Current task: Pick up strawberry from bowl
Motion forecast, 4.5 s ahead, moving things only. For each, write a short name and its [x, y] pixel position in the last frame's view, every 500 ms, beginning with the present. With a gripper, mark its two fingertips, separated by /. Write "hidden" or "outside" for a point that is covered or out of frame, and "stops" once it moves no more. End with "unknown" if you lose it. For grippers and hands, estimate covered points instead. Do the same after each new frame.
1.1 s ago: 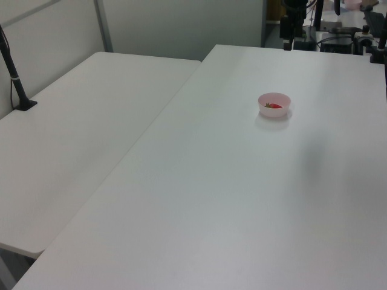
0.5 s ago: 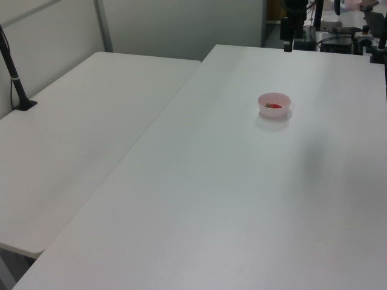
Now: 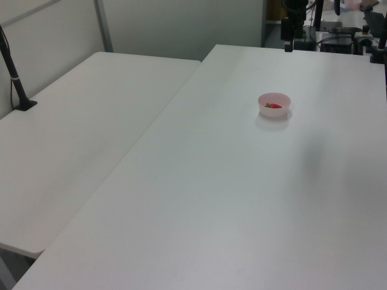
red strawberry: [274, 108] [274, 108] [274, 108] [274, 108] [276, 107] [281, 95] [290, 79] [286, 86] [282, 86] [282, 86]
gripper: [299, 39]/[289, 51] [292, 48]/[288, 60] [279, 77]/[277, 89] [277, 96]/[276, 107] [274, 105]/[274, 114] [276, 95]/[275, 101] [286, 78]/[284, 84] [284, 83]/[282, 89] [279, 65]/[273, 78] [276, 56]/[268, 69]

